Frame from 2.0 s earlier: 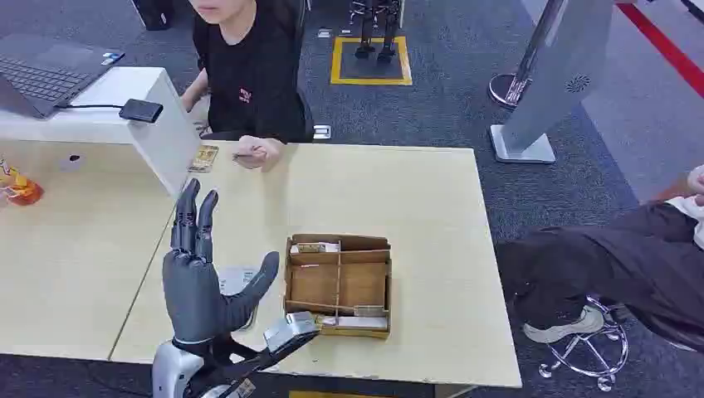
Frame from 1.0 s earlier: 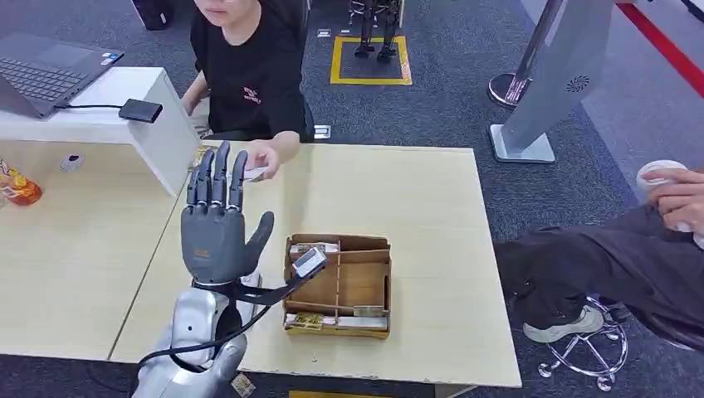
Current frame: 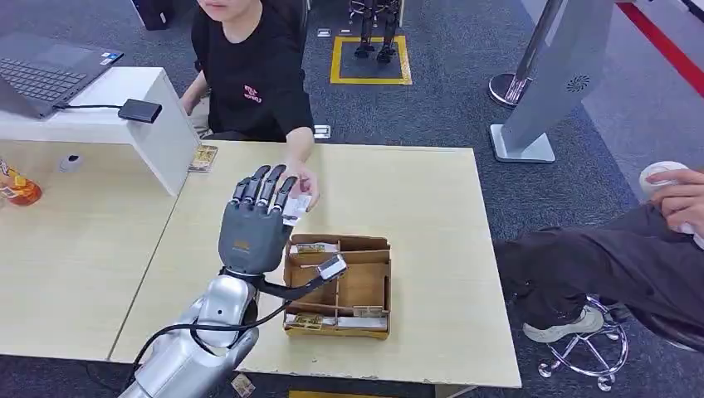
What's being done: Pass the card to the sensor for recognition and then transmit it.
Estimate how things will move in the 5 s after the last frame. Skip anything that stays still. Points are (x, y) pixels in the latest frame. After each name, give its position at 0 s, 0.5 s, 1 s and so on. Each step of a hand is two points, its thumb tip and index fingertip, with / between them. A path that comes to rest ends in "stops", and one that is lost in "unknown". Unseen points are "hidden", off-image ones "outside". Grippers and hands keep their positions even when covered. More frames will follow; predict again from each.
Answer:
white card: (295, 208) (294, 203) (292, 205) (287, 205) (250, 216) (256, 258) (261, 281) (259, 288) (255, 293) (252, 295) (249, 294)
robot hand: (289, 215)/(294, 177) (288, 211)/(291, 202) (286, 212)/(291, 208) (283, 213)/(290, 209) (245, 226)/(250, 221) (251, 268)/(257, 262) (259, 290)/(265, 284) (258, 295)/(264, 289) (256, 297)/(262, 292) stops
human hand on the left: (290, 192)/(307, 209) (292, 191)/(306, 206) (283, 194)/(293, 207) (246, 188)/(241, 195) (230, 196)/(225, 208) (226, 187)/(222, 205) (225, 187)/(221, 204) (224, 189)/(221, 205) (224, 190)/(222, 206) (224, 198)/(228, 214) (223, 218)/(242, 232)

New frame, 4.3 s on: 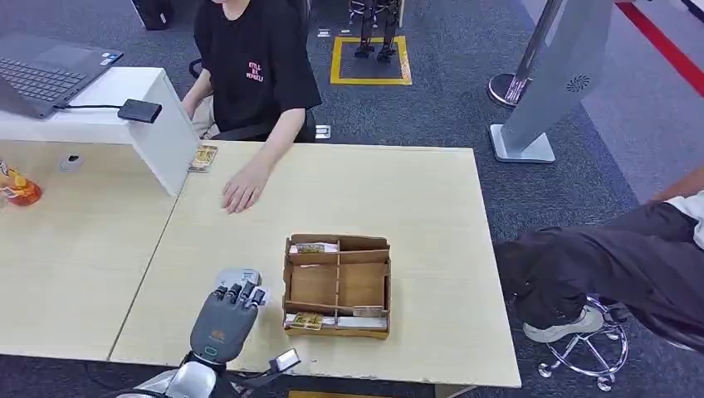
white card: (253, 296) (250, 295) (247, 294) (244, 292) (244, 303) (246, 307) (250, 314) (237, 311) (234, 310) (231, 271) (254, 265)
robot hand: (255, 299)/(261, 294) (253, 298)/(258, 292) (250, 297)/(256, 291) (248, 296)/(253, 290) (250, 307)/(255, 304) (251, 311)/(256, 308) (253, 325)/(258, 321) (240, 322)/(246, 318) (237, 321)/(242, 318) (229, 279)/(235, 274) (248, 275)/(253, 269)
human hand on the left: (224, 190)/(222, 207) (224, 210)/(236, 225) (223, 231)/(250, 243) (222, 251)/(264, 262) (220, 275)/(265, 290) (227, 261)/(266, 275) (232, 206)/(240, 221) (230, 200)/(236, 213) (225, 195)/(227, 207) (222, 188)/(223, 198) (223, 184)/(220, 188)

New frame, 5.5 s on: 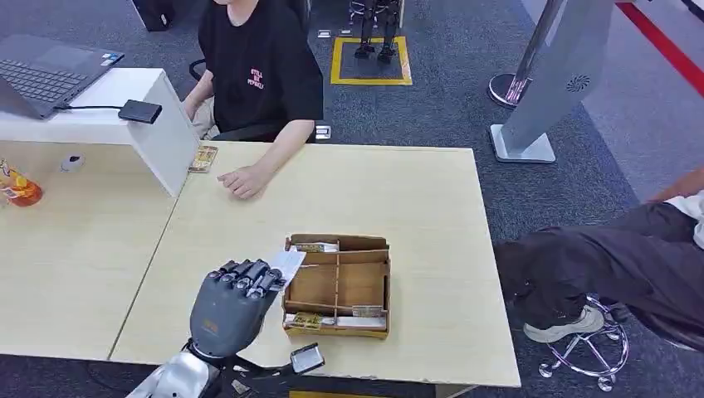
white card: (285, 268) (251, 239) (274, 187) (243, 159) (209, 152) (206, 155) (200, 138) (199, 136) (211, 166) stops
white handheld controller: hidden (682, 187) (634, 165) (587, 184) (581, 208) (621, 196) hidden hidden hidden hidden hidden
robot hand: (273, 283)/(278, 277) (261, 236)/(255, 230) (271, 191)/(264, 183) (246, 162)/(241, 154) (207, 158)/(202, 151) (208, 168)/(196, 142) (187, 187)/(195, 150) (166, 220)/(201, 170) (226, 305)/(249, 228) (314, 353)/(312, 279) (336, 359)/(337, 301)
human hand on the left: (225, 181)/(218, 178) (227, 181)/(223, 190) (238, 178)/(235, 189) (250, 151)/(256, 177) (213, 145)/(208, 154) (211, 144)/(206, 158) (208, 131)/(202, 143) (205, 133)/(200, 144) (210, 162)/(206, 174) (206, 166)/(204, 178) (199, 165)/(198, 176)
human hand on the right: outside (695, 165)/(652, 175) (647, 147)/(605, 158) (594, 171)/(559, 180) (590, 196)/(556, 206) (632, 179)/(591, 184) outside outside outside outside outside

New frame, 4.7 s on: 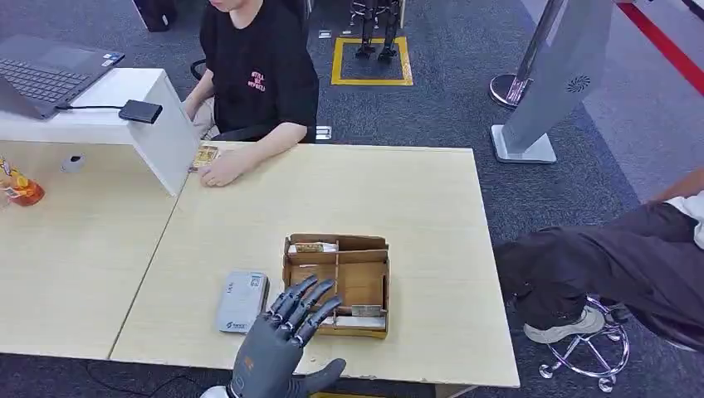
yellow-green printed card: (308, 322) hidden hidden hidden hidden hidden (305, 323) (298, 321) (297, 314) (303, 289) (312, 252)
yellow-orange printed card: (204, 158) (203, 159) (202, 160) (200, 162) hidden hidden hidden hidden hidden hidden (196, 171)
robot hand: (342, 362)/(338, 299) (332, 357)/(336, 302) (322, 352)/(334, 305) (313, 347)/(332, 304) (310, 342)/(328, 303) (306, 335)/(321, 310) (300, 330)/(306, 319) (289, 325)/(294, 318) (286, 317)/(292, 310) (288, 290)/(294, 282) (290, 251)/(297, 242)
human hand on the left: (201, 167)/(200, 178) (197, 163)/(196, 174) (194, 159)/(192, 171) (190, 156)/(188, 168) (188, 158)/(187, 172) (188, 161)/(184, 177) (187, 164)/(183, 181) (187, 165)/(183, 181) (187, 165)/(184, 180) (189, 158)/(184, 173) (191, 146)/(184, 161)

